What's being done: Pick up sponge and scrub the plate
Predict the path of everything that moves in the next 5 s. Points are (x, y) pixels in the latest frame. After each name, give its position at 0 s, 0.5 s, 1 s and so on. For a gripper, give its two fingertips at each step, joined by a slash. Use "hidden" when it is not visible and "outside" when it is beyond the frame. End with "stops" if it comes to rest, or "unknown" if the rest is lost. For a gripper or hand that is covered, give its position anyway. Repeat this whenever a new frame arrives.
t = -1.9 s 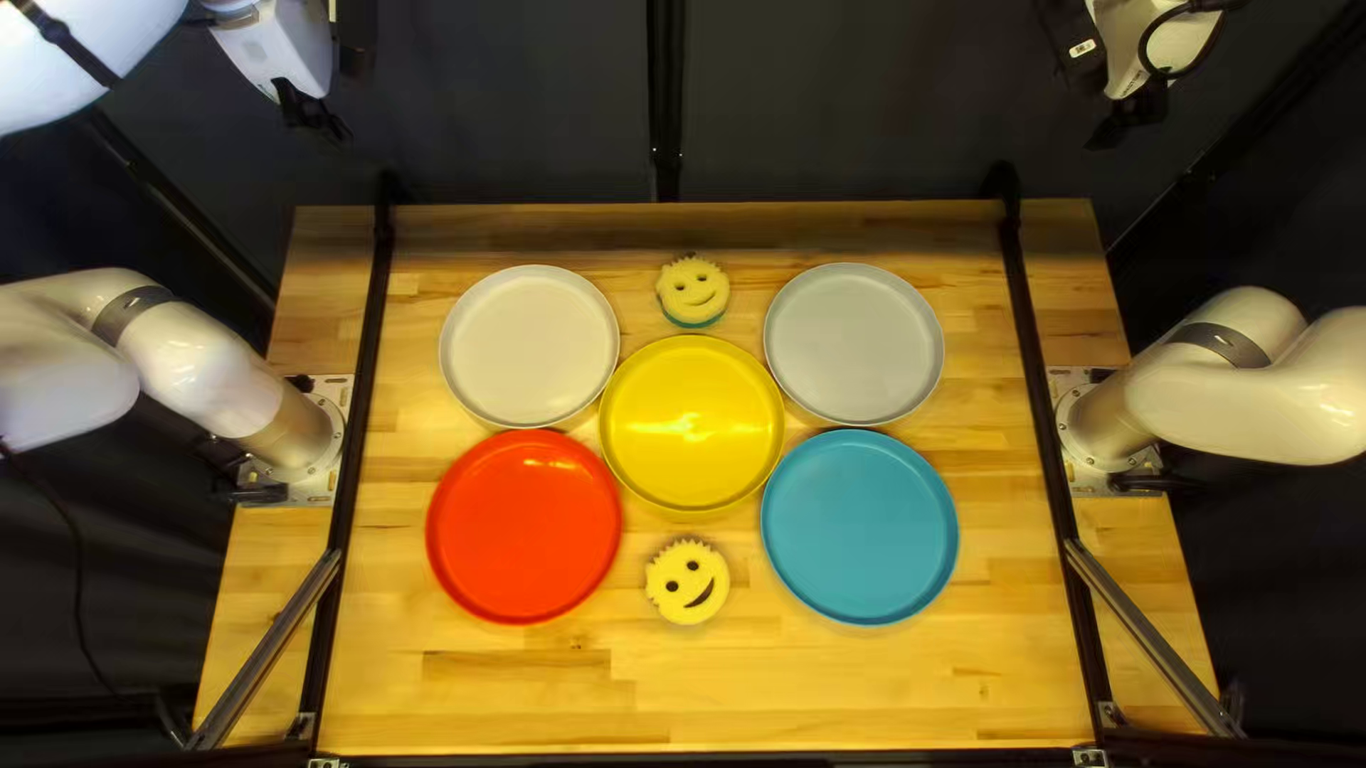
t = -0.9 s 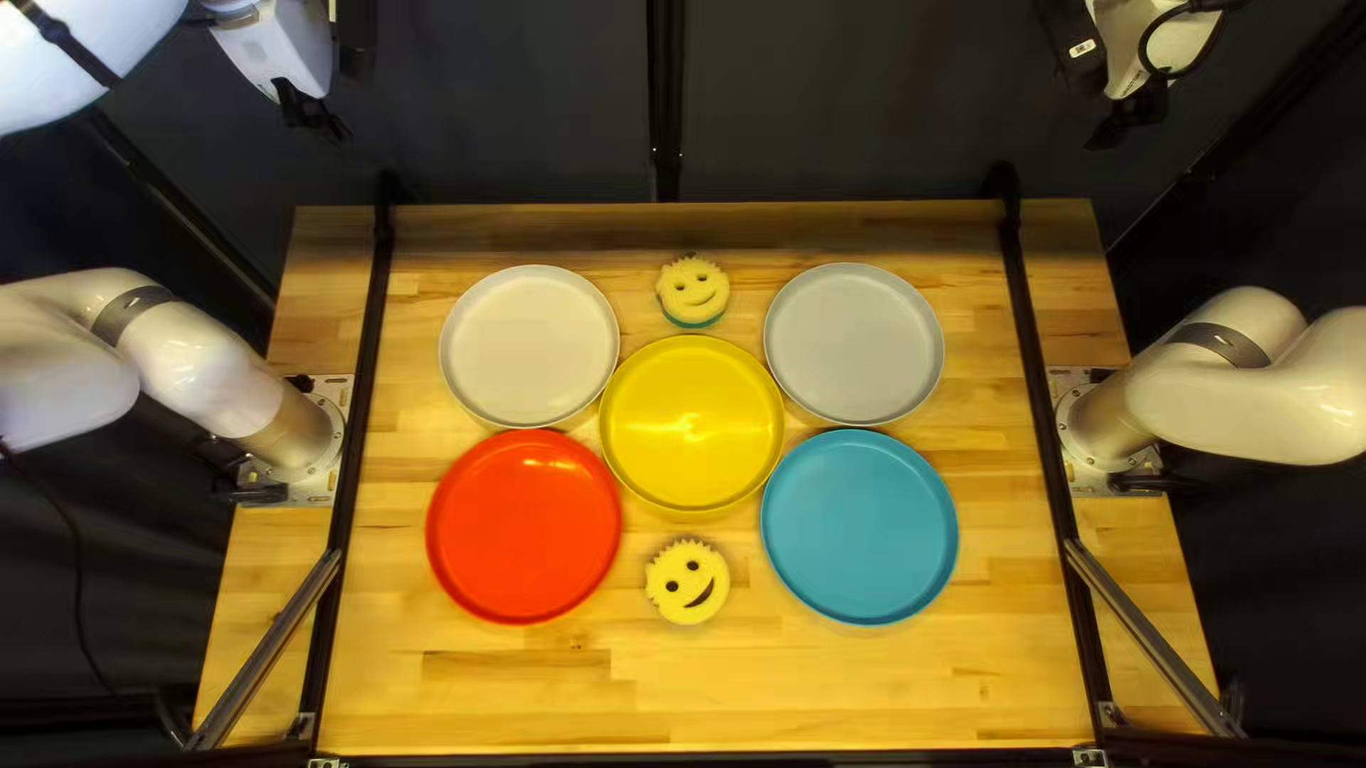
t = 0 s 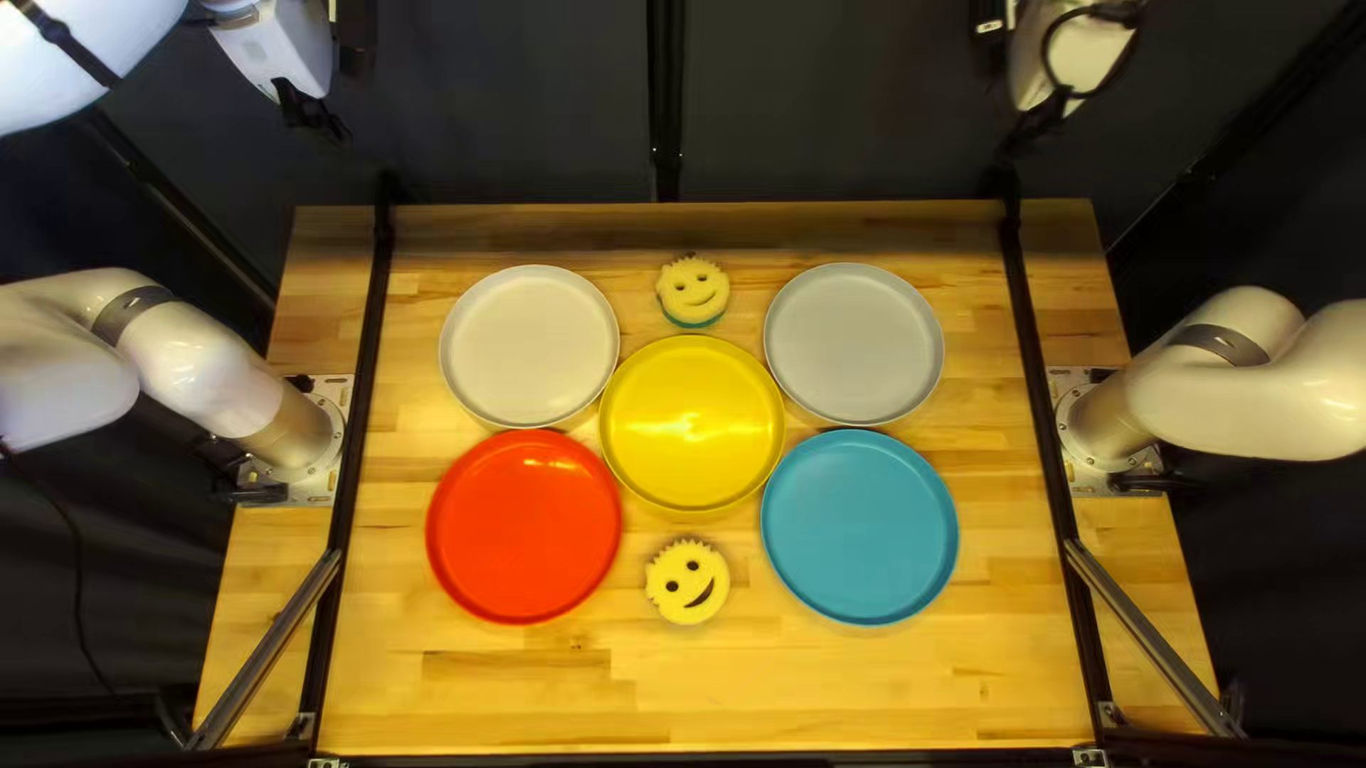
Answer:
robot's right gripper: (1011, 159)/(1006, 96) (899, 201)/(909, 141) (890, 207)/(901, 147) (812, 233)/(834, 183) (736, 274)/(758, 224) (738, 272)/(759, 223) (720, 275)/(739, 230) (708, 279)/(725, 235) (710, 266)/(715, 254) (705, 275)/(705, 275) (714, 261)/(714, 261)

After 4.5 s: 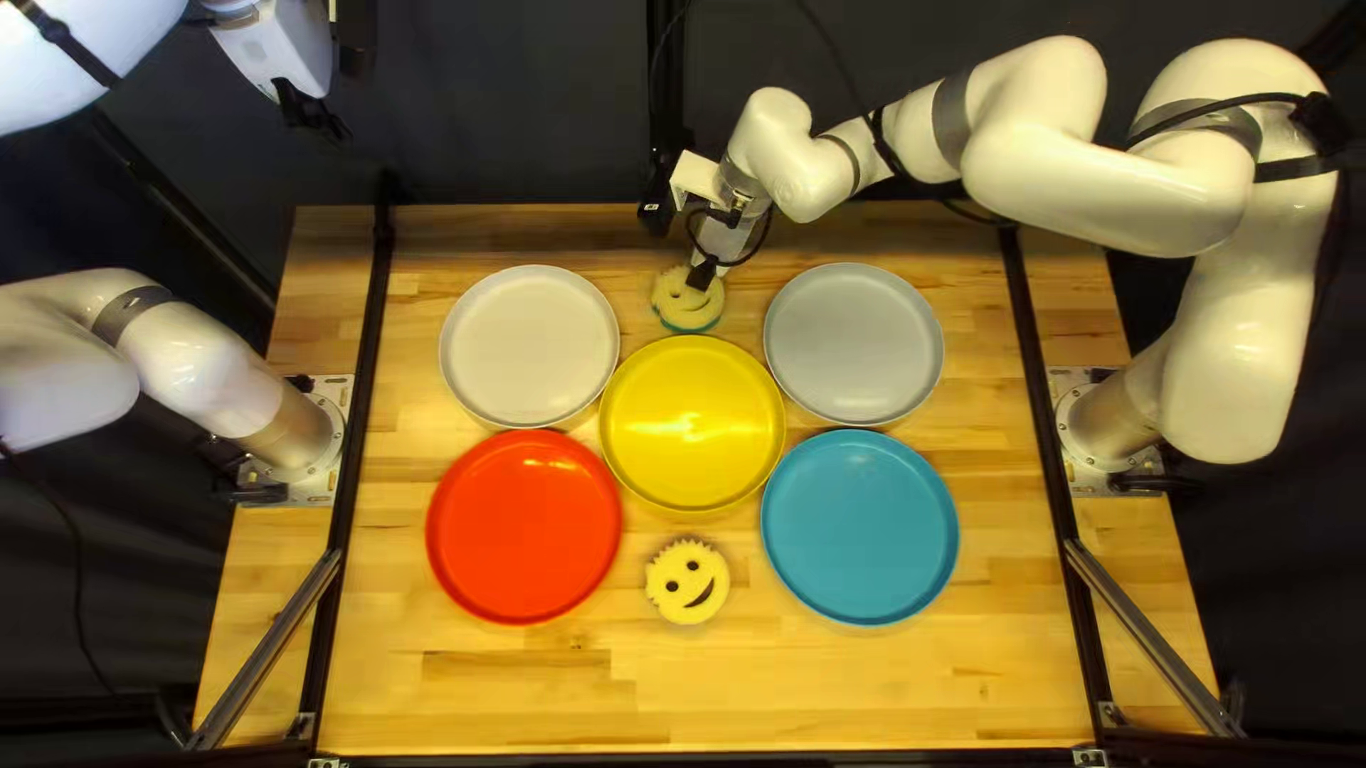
yellow and teal smiley sponge: (687, 299) (715, 298) (743, 297) (789, 315) (822, 340) (829, 352) (831, 336) (835, 325) (848, 327) (862, 328) (872, 339)
robot's right gripper: (704, 277)/(704, 277) (716, 261)/(716, 261) (757, 270)/(757, 270) (812, 288)/(812, 288) (836, 314)/(836, 314) (837, 327)/(837, 327) (831, 289)/(831, 289) (848, 305)/(848, 305) (865, 339)/(865, 339) (874, 305)/(874, 305) (877, 276)/(877, 276)

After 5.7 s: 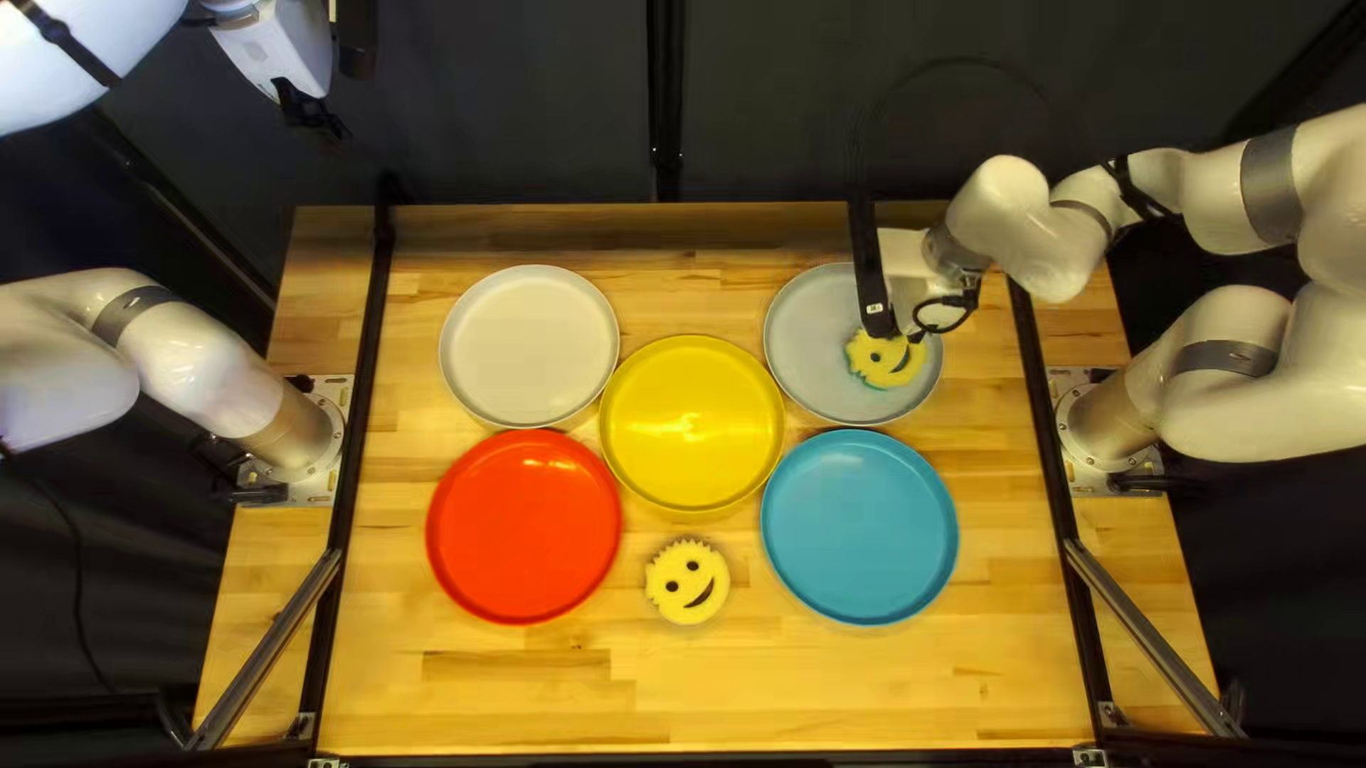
yellow and teal smiley sponge: (886, 354) (879, 332) (873, 309) (873, 309) (891, 349) (884, 350) (861, 317) (845, 312) (835, 333) (829, 325) (825, 329)
robot's right gripper: (893, 325)/(893, 325) (892, 325)/(892, 325) (881, 281)/(881, 281) (880, 280)/(880, 280) (897, 320)/(897, 320) (891, 325)/(891, 325) (865, 273)/(865, 273) (844, 293)/(844, 293) (838, 335)/(838, 335) (831, 290)/(831, 290) (828, 298)/(828, 298)

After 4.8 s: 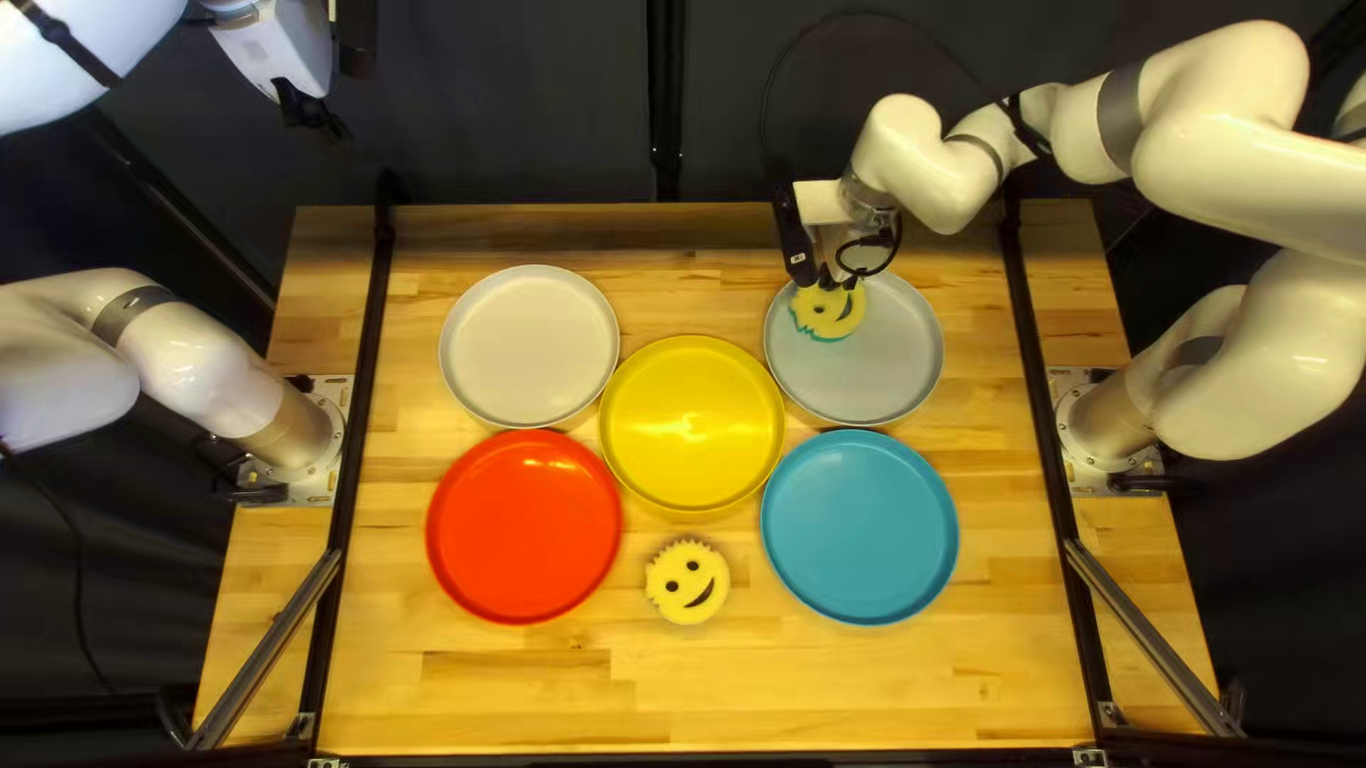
yellow and teal smiley sponge: (828, 307) (822, 351) (819, 370) (816, 389) (813, 408) (816, 457) (835, 511) (868, 542) (868, 545) (836, 528) (830, 538)
robot's right gripper: (832, 279)/(832, 279) (825, 322)/(825, 322) (833, 340)/(833, 340) (818, 376)/(818, 376) (818, 376)/(818, 376) (814, 421)/(814, 421) (826, 480)/(826, 480) (861, 512)/(861, 512) (873, 520)/(873, 520) (828, 493)/(828, 493) (818, 497)/(818, 497)

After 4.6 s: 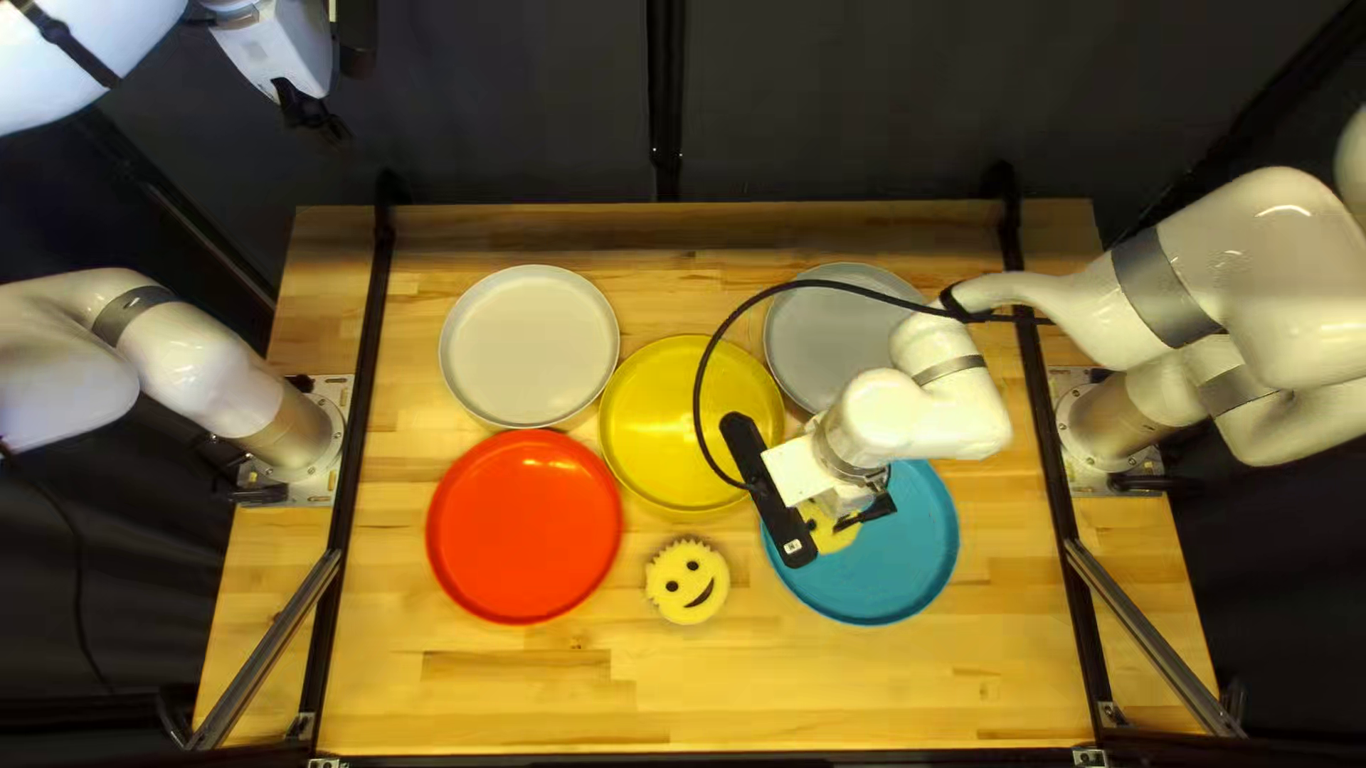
yellow and teal smiley sponge: (822, 518) (832, 543) (832, 527) (832, 511) (832, 495) (864, 506) (895, 502) (873, 480) (866, 469) (892, 490) (905, 526)
robot's right gripper: (817, 487)/(817, 487) (826, 510)/(826, 510) (855, 537)/(855, 537) (838, 491)/(838, 491) (828, 463)/(828, 463) (856, 470)/(856, 470) (895, 470)/(895, 470) (877, 450)/(877, 450) (855, 436)/(855, 436) (885, 455)/(885, 455) (901, 503)/(901, 503)

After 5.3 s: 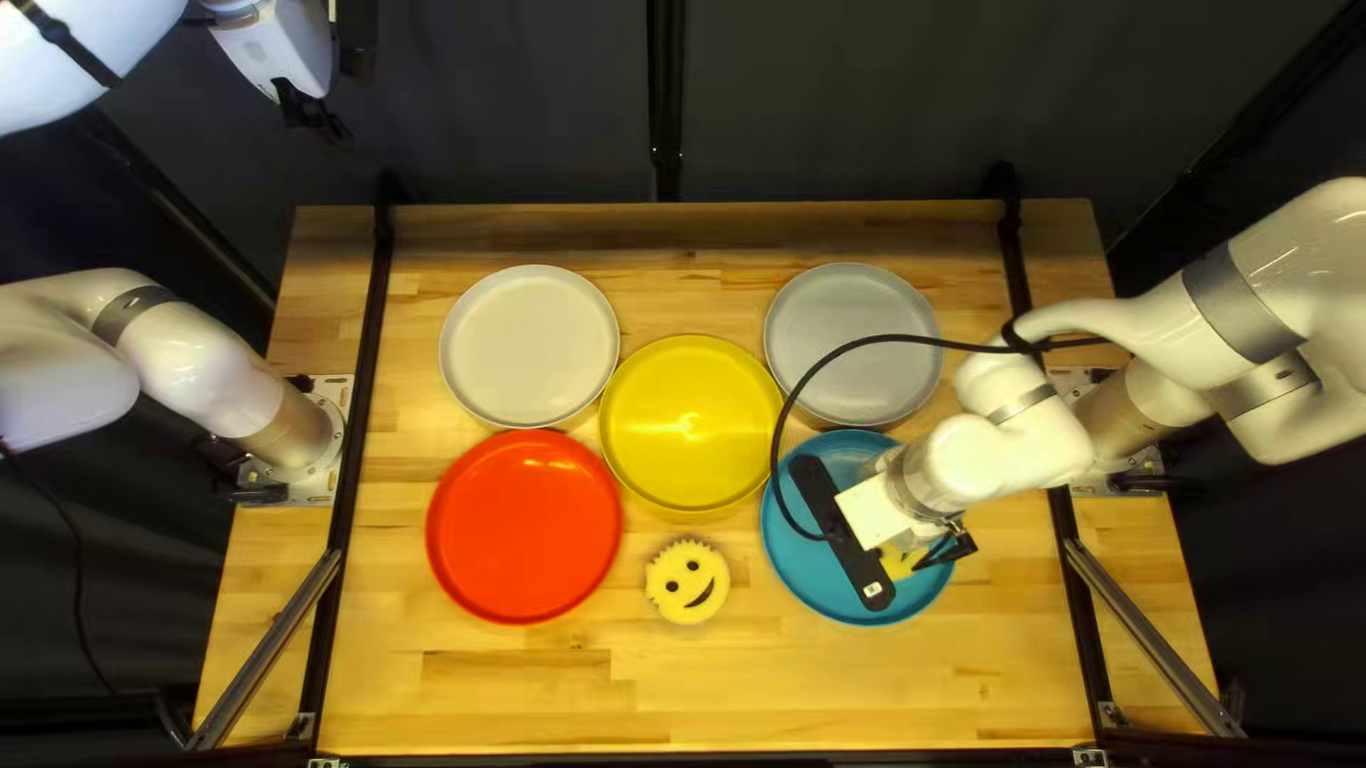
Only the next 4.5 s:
yellow and teal smiley sponge: (892, 548) (841, 495) (784, 445) (736, 429) (736, 429) (715, 435) (717, 421) (719, 408) (721, 395) (723, 418)
robot's right gripper: (880, 514)/(880, 514) (836, 465)/(836, 465) (789, 417)/(789, 417) (743, 395)/(743, 395) (742, 395)/(742, 395) (719, 402)/(719, 402) (715, 416)/(715, 416) (719, 409)/(719, 409) (727, 365)/(727, 365) (728, 379)/(728, 379)

